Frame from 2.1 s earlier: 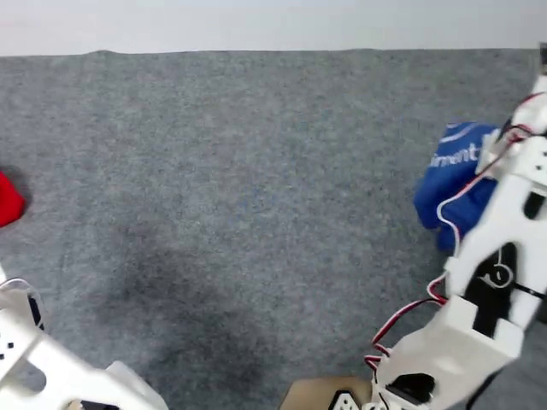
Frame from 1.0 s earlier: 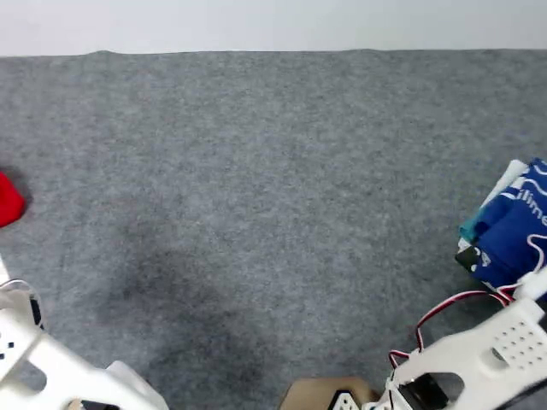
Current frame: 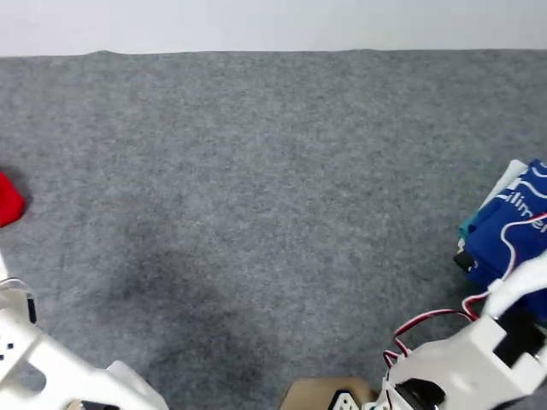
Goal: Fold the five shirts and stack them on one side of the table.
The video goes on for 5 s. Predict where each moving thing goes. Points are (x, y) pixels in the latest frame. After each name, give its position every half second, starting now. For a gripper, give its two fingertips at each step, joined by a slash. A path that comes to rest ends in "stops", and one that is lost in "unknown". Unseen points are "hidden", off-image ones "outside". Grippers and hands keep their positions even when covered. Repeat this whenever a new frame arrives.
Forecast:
right gripper: outside (528, 248)/(544, 248) (521, 250)/(541, 250) (540, 261)/(545, 261) (530, 269)/(545, 269) (542, 272)/(545, 272) (526, 278)/(540, 278) outside outside outside (472, 225)/(486, 225)

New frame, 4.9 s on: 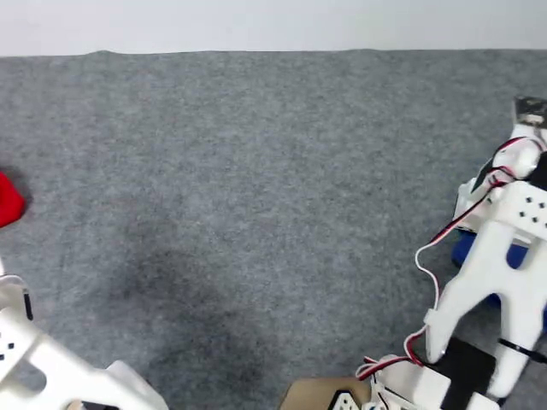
red shirt with dark print: (2, 201) (2, 201) (2, 201) (2, 201) hidden (2, 201) (2, 201) (69, 220) (98, 212) (101, 206) (106, 191)
left gripper: outside outside outside (25, 211)/(0, 209) (27, 214)/(0, 209) (20, 215)/(7, 213) (30, 199)/(20, 197) (91, 195)/(81, 192) (110, 206)/(81, 197) (123, 222)/(89, 210) (122, 201)/(101, 193)
right gripper: (472, 222)/(485, 222) (474, 235)/(488, 235) (477, 248)/(490, 248) (479, 260)/(491, 260) (466, 278)/(479, 278) stops

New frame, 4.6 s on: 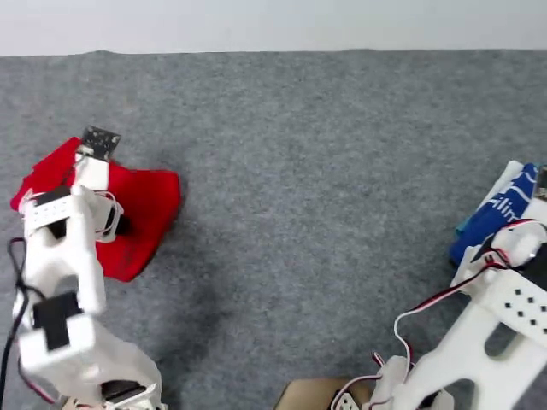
red shirt with dark print: (101, 205) (107, 188) (143, 152) (221, 128) (230, 181) (210, 225) (209, 225) (209, 225) (209, 225) (209, 225) (217, 223)
left gripper: (126, 225)/(92, 214) (121, 195)/(103, 187) (152, 146)/(142, 141) (215, 110)/(204, 105) (199, 153)/(186, 146) (126, 206)/(104, 196) (72, 226)/(39, 217) (50, 245)/(14, 238) (41, 252)/(4, 245) (46, 250)/(8, 244) (51, 249)/(13, 242)
right gripper: (462, 278)/(474, 278) (462, 278)/(474, 278) (461, 279)/(474, 279) (451, 284)/(465, 283) (432, 284)/(448, 282) (409, 279)/(429, 274) (371, 268)/(393, 257) (315, 250)/(333, 232) (284, 241)/(299, 221) (277, 237)/(287, 225) (296, 229)/(303, 222)

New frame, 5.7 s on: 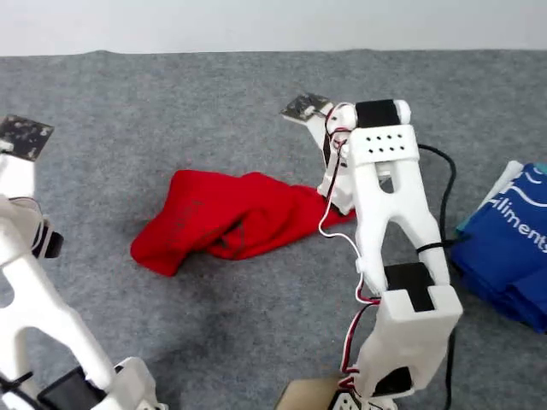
red shirt with dark print: (236, 218) (242, 219) (244, 220) (237, 208) (221, 179) (205, 149) (290, 192) (235, 224) stops
left gripper: (56, 249)/(19, 241) (123, 229)/(83, 215) (184, 230)/(149, 214) (219, 211)/(193, 195) (221, 150)/(201, 140) (222, 89)/(209, 85) (244, 134)/(230, 127) (169, 192)/(152, 183) (92, 186)/(62, 174) (39, 231)/(5, 225) (30, 247)/(0, 241)
right gripper: (339, 212)/(347, 205) (349, 211)/(370, 196) (394, 230)/(422, 211) (427, 249)/(457, 229) (427, 262)/(457, 243) (427, 275)/(457, 256) (424, 278)/(454, 260) (424, 278)/(454, 260) (383, 282)/(410, 263) (295, 292)/(318, 272) (285, 291)/(306, 271)

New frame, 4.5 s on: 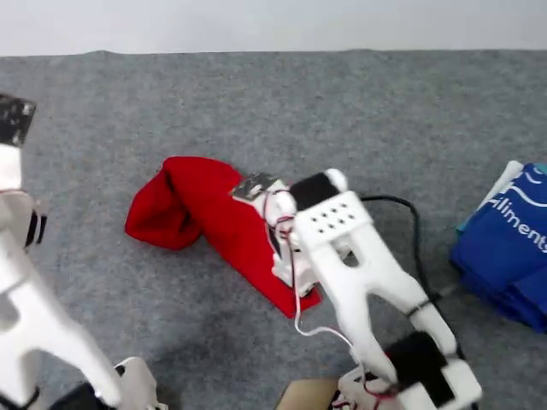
red shirt with dark print: (233, 224) (233, 224) (233, 224) (232, 225) (229, 227) (232, 223) (245, 227) (253, 236) (254, 241) stops
left gripper: (39, 231)/(5, 225) (30, 247)/(0, 241) (27, 245)/(0, 239) (32, 245)/(0, 239) (32, 245)/(0, 239) (34, 246)/(1, 239) (51, 247)/(14, 239) (101, 234)/(62, 226) (167, 206)/(132, 196) (235, 174)/(203, 159) (237, 198)/(208, 181)
right gripper: (295, 292)/(318, 272) (285, 291)/(306, 271) (273, 300)/(293, 280) (280, 310)/(295, 295) (283, 301)/(290, 294) (306, 284)/(314, 277) (366, 248)/(374, 241) (403, 240)/(412, 233) (410, 250)/(418, 243) (409, 260)/(417, 253) (409, 260)/(417, 253)

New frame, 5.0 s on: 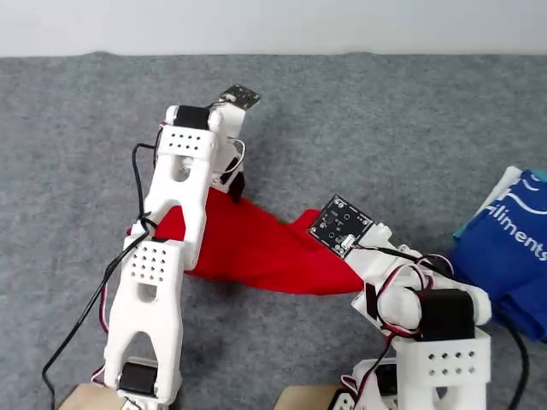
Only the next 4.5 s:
red shirt with dark print: (254, 243) (254, 243) (254, 243) (254, 243) (248, 217) (265, 169) (269, 174) (273, 179) (270, 212) (267, 221)
left gripper: (237, 198)/(208, 181) (209, 173)/(197, 167) (236, 194)/(205, 177) (219, 198)/(209, 192) (214, 145)/(204, 140) (175, 73)/(162, 68) (115, 88)/(99, 85) (55, 104)/(36, 101) (24, 148)/(4, 147) (6, 151)/(0, 151)
right gripper: (409, 260)/(417, 253) (409, 260)/(417, 253) (409, 260)/(417, 253) (409, 260)/(417, 253) (402, 246)/(410, 239) (409, 166)/(419, 157) (462, 149)/(478, 143) (515, 132)/(537, 130) (516, 177)/(539, 177) (522, 197)/(544, 199)

